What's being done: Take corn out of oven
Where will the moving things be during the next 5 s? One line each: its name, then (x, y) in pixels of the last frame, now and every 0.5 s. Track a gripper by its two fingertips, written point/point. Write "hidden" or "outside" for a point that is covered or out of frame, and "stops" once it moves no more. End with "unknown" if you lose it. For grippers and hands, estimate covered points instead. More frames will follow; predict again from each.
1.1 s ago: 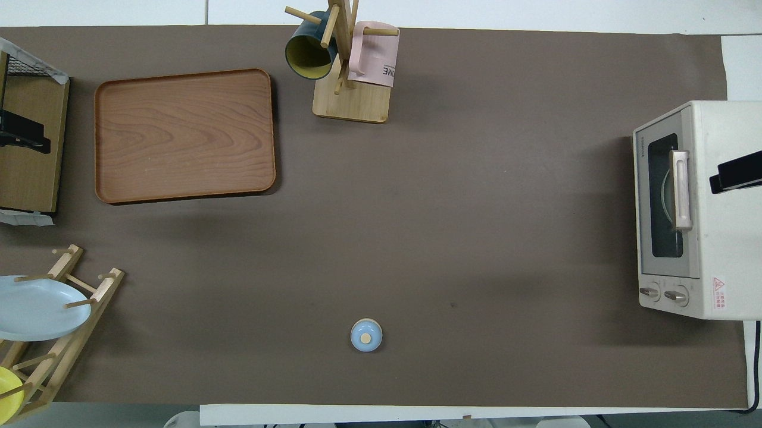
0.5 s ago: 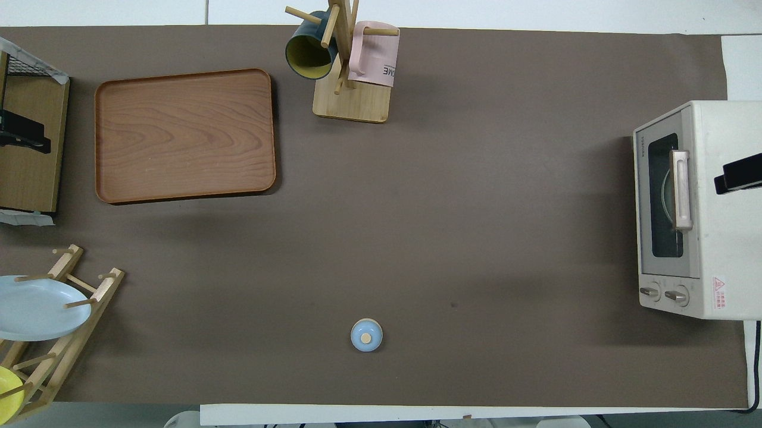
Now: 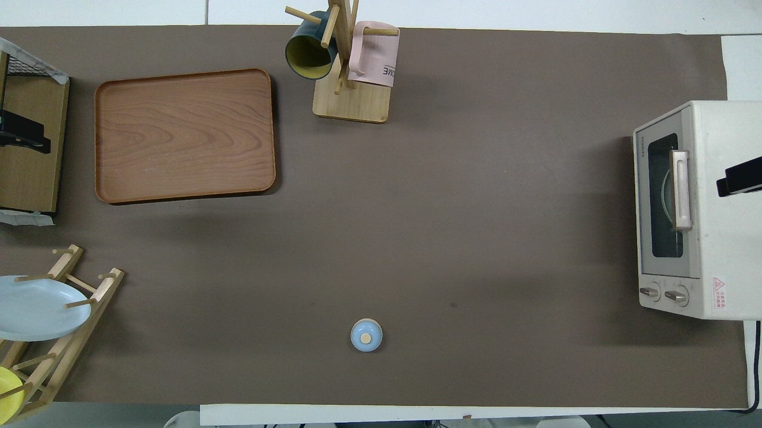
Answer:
toaster oven door: (667, 193) (667, 193) (667, 193) (667, 193) (639, 196) (599, 202) stops
robot's left gripper: (40, 145)/outside (40, 145)/outside (40, 145)/outside (40, 145)/outside (43, 145)/outside (42, 145)/outside (41, 145)/outside (41, 145)/outside (41, 145)/outside (35, 144)/outside (11, 143)/outside
robot's right gripper: outside/(723, 188) (676, 182)/(674, 182) (687, 189)/(687, 189) (681, 190)/(680, 191) (600, 190)/(599, 190) (557, 185)/(556, 185) (591, 180)/(565, 178) (628, 193)/(602, 190) (622, 194)/(604, 193) (615, 198)/(602, 197) (565, 187)/(563, 186)

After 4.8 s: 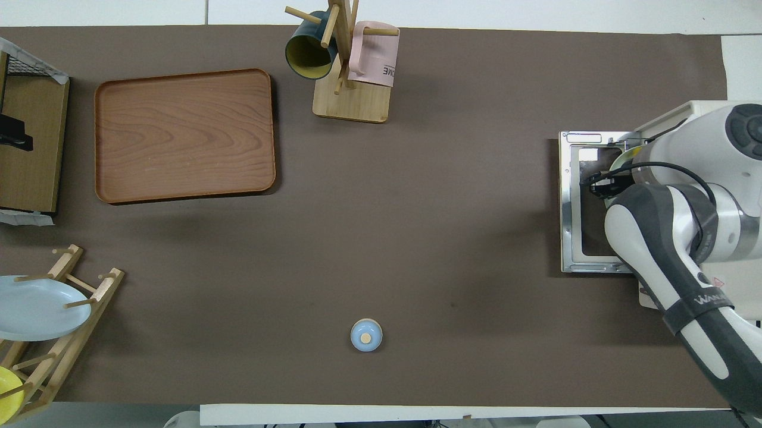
toaster oven door: (599, 202) (599, 202) (599, 202) (599, 202) (599, 202) (599, 202) (599, 202) (632, 196) (657, 193) (667, 193) (667, 193)
light green plate: (649, 191) hidden (379, 214) (358, 216) stops
yellow corn cob: (638, 187) hidden hidden (337, 206) (337, 206) (349, 210) (354, 212) (356, 213) (355, 214) (322, 201) (182, 137)
robot's left gripper: (21, 143)/outside (14, 143)/outside (32, 154)/outside (127, 170)/(74, 173) (318, 205)/(274, 208) (326, 203)/(285, 206) (337, 189)/(294, 192) (375, 218)/(333, 218) (366, 220)/(337, 220) (325, 204)/(300, 207) (188, 141)/(160, 144)
robot's right gripper: (606, 194)/(603, 194) (452, 186)/(451, 186) (348, 196)/(347, 196) (349, 177)/(328, 164) (514, 160)/(497, 157) (547, 196)/(546, 196) (555, 204)/(554, 203) (586, 195)/(586, 195) (679, 187)/(670, 187) outside/(723, 182) outside/(721, 191)

